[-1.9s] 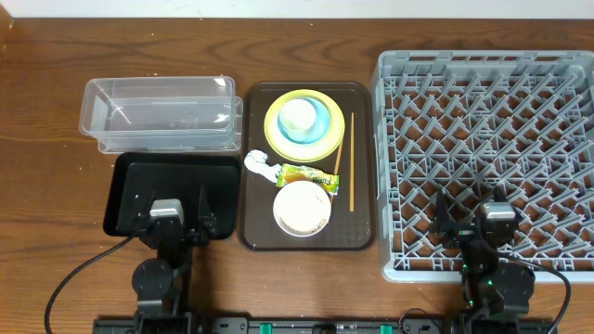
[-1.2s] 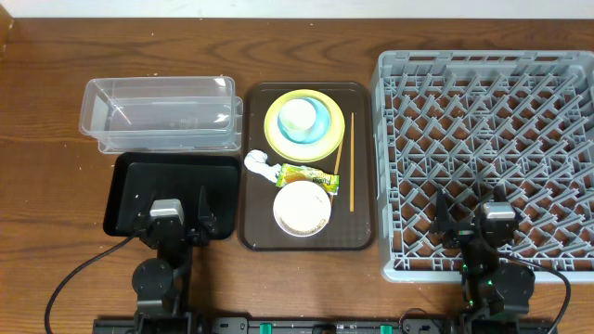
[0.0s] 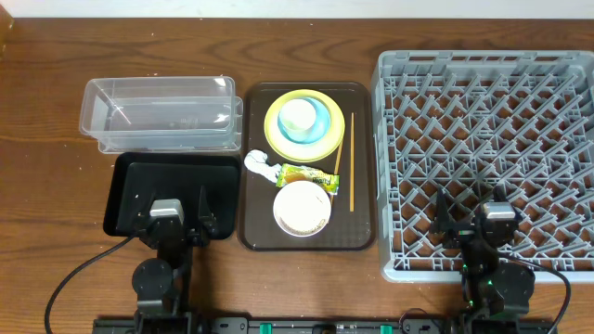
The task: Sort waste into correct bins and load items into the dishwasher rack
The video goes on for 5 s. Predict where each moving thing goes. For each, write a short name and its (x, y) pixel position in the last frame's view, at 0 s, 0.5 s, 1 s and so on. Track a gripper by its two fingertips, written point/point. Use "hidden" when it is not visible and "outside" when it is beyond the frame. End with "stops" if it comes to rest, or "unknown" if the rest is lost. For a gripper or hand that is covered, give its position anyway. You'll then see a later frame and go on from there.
robot's left gripper: (157, 191)/(203, 188) (157, 191)/(203, 188) (157, 191)/(203, 188) (157, 191)/(203, 188) (157, 191)/(203, 188) (157, 191)/(203, 188) (157, 191)/(203, 188) (157, 191)/(203, 188) (157, 191)/(203, 188) (157, 191)/(203, 188) (176, 191)/(218, 191)

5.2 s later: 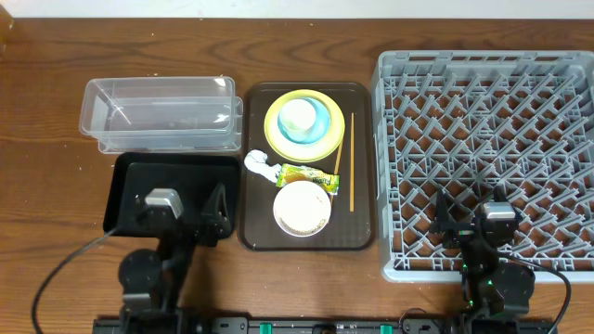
robot's left gripper: (179, 181)/(221, 184) (195, 157)/(237, 160) (209, 159)/(225, 157) (220, 200)/(221, 200) (229, 240)/(230, 239) (271, 221)/(272, 221) (276, 187)/(279, 187) (250, 169)/(279, 170) (265, 167)/(280, 165) (254, 153)/(272, 148) (254, 154)/(270, 144)

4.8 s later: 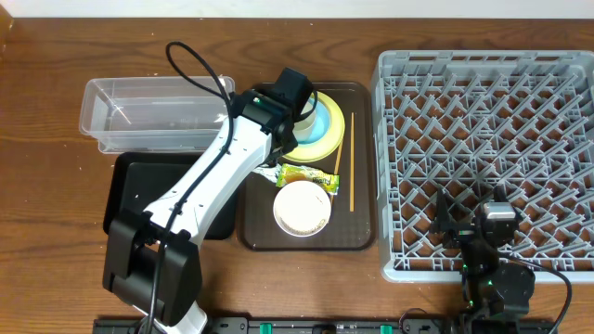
crumpled white tissue: (262, 166) (262, 166) hidden hidden hidden hidden hidden hidden hidden (252, 148) hidden
robot's left gripper: (253, 152)/(271, 144) (254, 165)/(267, 156) (254, 174)/(264, 166) (254, 177)/(266, 168) (249, 164)/(263, 151) (252, 170)/(269, 155) (255, 176)/(270, 163) (259, 176)/(269, 168) (265, 171)/(266, 170) (261, 140)/(262, 140) (202, 107)/(203, 105)

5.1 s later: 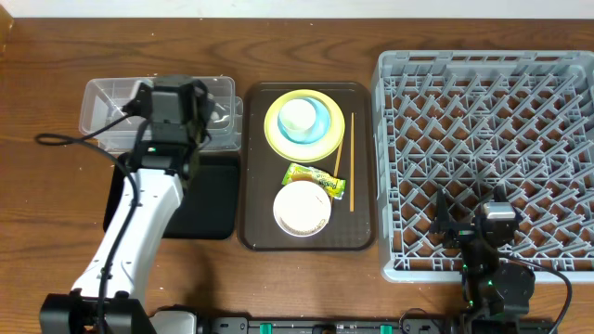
white bowl with food scraps: (302, 209) (302, 209) (302, 209) (302, 209) (302, 209) (302, 209) (302, 209) (301, 208) (294, 206) (269, 200) (266, 200)
robot's left gripper: (192, 101)/(193, 99) (187, 105)/(188, 103) (183, 111)/(194, 90) (207, 127)/(223, 107) (289, 198)/(310, 191) (318, 224)/(319, 224) (298, 212)/(299, 212) (293, 211)/(295, 211) (270, 201)/(271, 201) (246, 204)/(247, 204) (257, 175)/(263, 175)

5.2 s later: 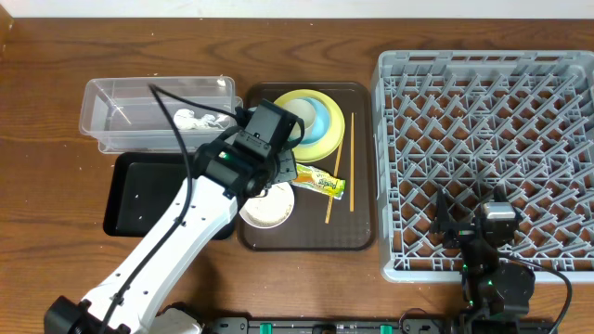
robot's left gripper: (271, 163)/(283, 161) (310, 178)/(320, 172) (330, 179)/(336, 175) (320, 177)/(326, 173) (319, 180)/(327, 175) (314, 187)/(322, 181) (313, 188)/(322, 183) (311, 192)/(321, 185) (312, 191)/(324, 182) (314, 189)/(323, 182) (324, 199)/(334, 192)

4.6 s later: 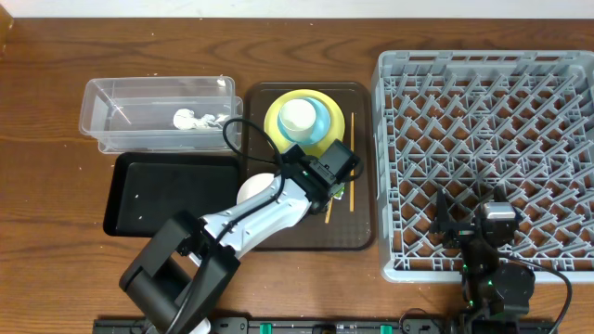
yellow-green snack wrapper: (314, 181) (314, 181) (314, 178) (313, 160) (313, 142) (265, 118) (167, 93) (162, 90) hidden (188, 112) (188, 112)
robot's left gripper: (315, 190)/(324, 182) (323, 199)/(333, 192) (326, 196)/(332, 192) (329, 193)/(330, 193) (335, 178)/(336, 177) (267, 119)/(268, 118) (180, 98)/(181, 97) (182, 104)/(186, 94) (218, 96)/(221, 91) (268, 175)/(268, 174) (282, 209)/(292, 207)

